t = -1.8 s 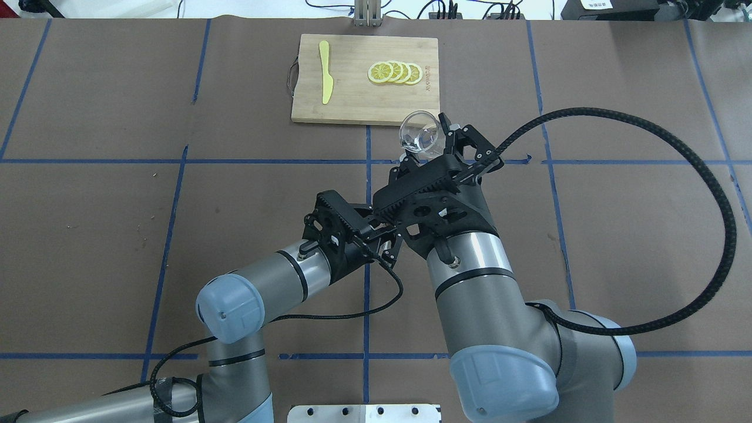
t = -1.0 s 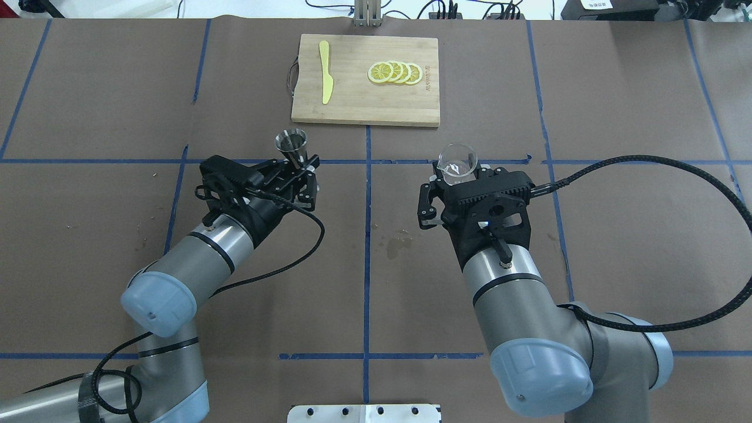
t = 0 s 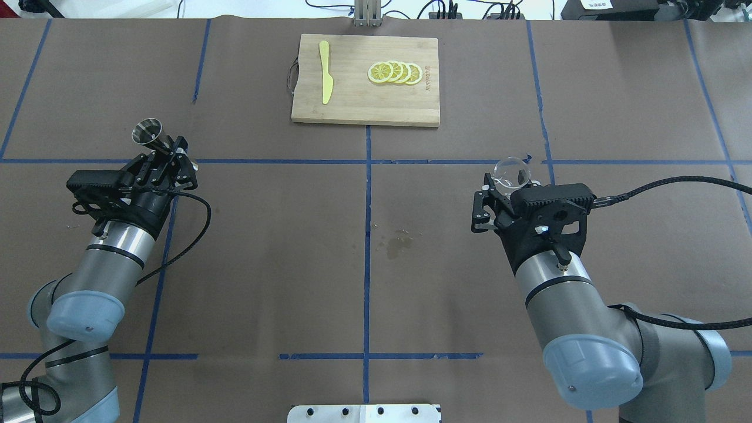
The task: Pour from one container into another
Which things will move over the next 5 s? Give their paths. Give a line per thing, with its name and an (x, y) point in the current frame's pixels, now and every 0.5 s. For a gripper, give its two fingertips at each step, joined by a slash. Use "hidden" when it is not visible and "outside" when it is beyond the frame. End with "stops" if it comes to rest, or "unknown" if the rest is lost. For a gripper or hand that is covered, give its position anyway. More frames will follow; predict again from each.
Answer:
steel jigger: (161, 145) (142, 132) (110, 116) (83, 125) (65, 138) (67, 157) (86, 177) (105, 202) (113, 215) (121, 218) (123, 221)
clear glass cup: (510, 177) (531, 183) (541, 186) (562, 193) (572, 196) (577, 198) (584, 198) (591, 199) stops
robot's left gripper: (174, 137)/(184, 137) (152, 123)/(163, 123) (117, 111)/(128, 110) (87, 122)/(99, 119) (63, 136)/(73, 131) (69, 153)/(79, 148) (87, 173)/(96, 167) (105, 200)/(114, 193) (108, 213)/(118, 207) (117, 213)/(127, 207) (108, 219)/(130, 206)
robot's right gripper: (490, 176)/(520, 174) (513, 182)/(542, 179) (523, 186)/(552, 183) (547, 192)/(576, 192) (559, 194)/(587, 196) (561, 195)/(589, 197) (569, 197)/(597, 200) (576, 197)/(604, 201) stops

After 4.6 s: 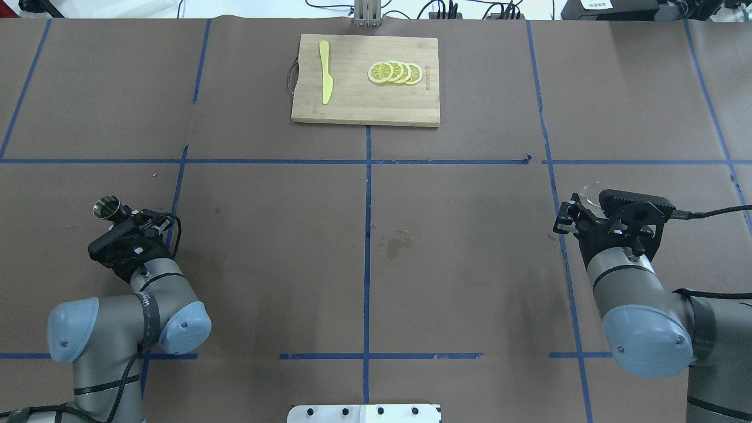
clear glass cup: (591, 199) (591, 199) (591, 200) (592, 207) (593, 220) (596, 227) (599, 232) (596, 242) (592, 248) (590, 252) (594, 258)
robot's left gripper: (116, 214)/(127, 207) (107, 220)/(131, 205) (106, 228)/(147, 202) (108, 249)/(150, 222) (112, 272)/(157, 244) (117, 271)/(164, 244) (118, 270)/(171, 245) (125, 255)/(181, 233) (122, 219)/(182, 199) (114, 205)/(175, 185) (111, 201)/(172, 181)
robot's right gripper: (575, 197)/(603, 202) (575, 198)/(603, 202) (575, 198)/(603, 202) (577, 201)/(605, 205) (578, 212)/(605, 217) (577, 220)/(603, 225) (581, 220)/(607, 226) (578, 233)/(603, 237) (572, 240)/(597, 245) (570, 243)/(595, 247) (562, 245)/(605, 252)

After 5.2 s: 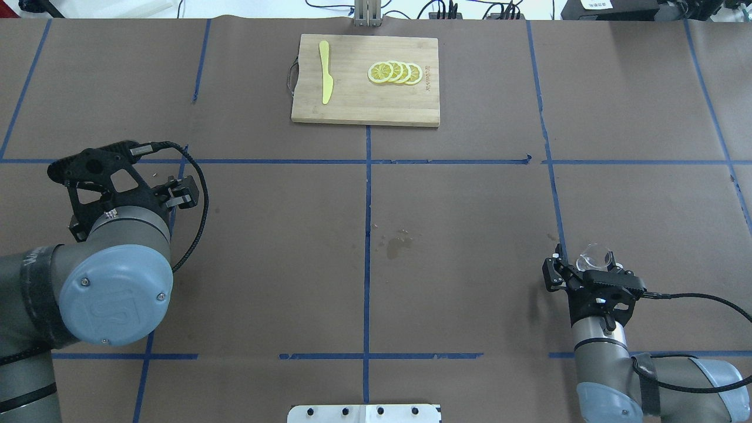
robot's left gripper: (111, 201)/(172, 181) (112, 200)/(174, 181) (115, 201)/(177, 181) (120, 200)/(181, 180) (120, 199)/(182, 179) (120, 198)/(183, 180) (128, 193)/(192, 181) (127, 168)/(192, 167) (111, 122)/(173, 134) (38, 49)/(96, 76) outside
robot's right gripper: (560, 246)/(607, 253) (560, 246)/(606, 253) (563, 247)/(610, 254) (570, 248)/(617, 255) (573, 250)/(621, 258) (584, 252)/(636, 261) (595, 246)/(651, 253) (606, 227)/(665, 229) (647, 195)/(705, 190) (697, 165)/(750, 152) outside

